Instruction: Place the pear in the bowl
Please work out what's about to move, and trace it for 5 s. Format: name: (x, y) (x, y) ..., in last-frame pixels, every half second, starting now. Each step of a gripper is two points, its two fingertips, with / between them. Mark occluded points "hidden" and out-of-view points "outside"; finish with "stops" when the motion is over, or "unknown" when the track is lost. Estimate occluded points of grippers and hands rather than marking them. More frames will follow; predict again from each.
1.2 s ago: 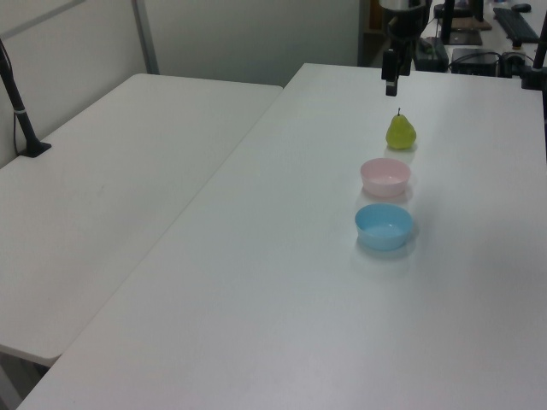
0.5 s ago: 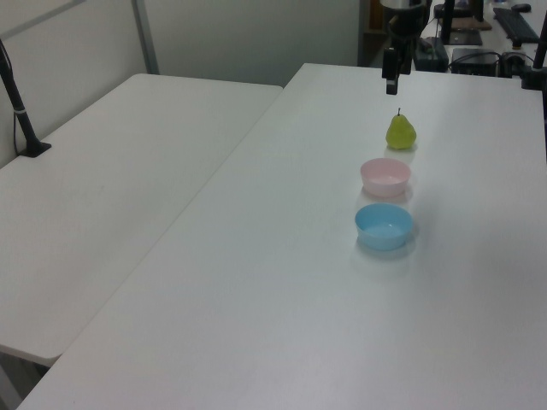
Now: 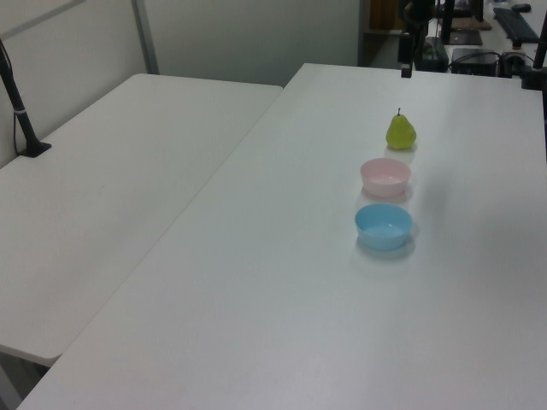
green pear: (401, 132) (401, 132) (401, 132) (401, 132) (401, 132) (406, 116) (411, 98) (407, 98) (394, 125) (383, 153) (381, 168)
gripper: (417, 60)/(406, 77) (420, 65)/(413, 82) (408, 107)/(402, 125) (403, 122)/(398, 141) (402, 127)/(399, 141) (405, 117)/(402, 131) (417, 92)/(415, 105) (407, 93)/(403, 107) (397, 121)/(392, 136) (386, 148)/(381, 164) (383, 162)/(378, 178)

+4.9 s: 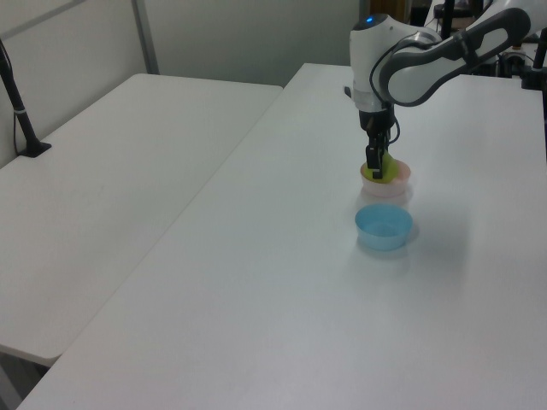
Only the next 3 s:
gripper: (384, 161)/(378, 177) (386, 167)/(380, 184) (386, 155)/(377, 176) (395, 102)/(385, 122) (413, 63)/(401, 81) (414, 50)/(401, 67) (417, 47)/(403, 63)

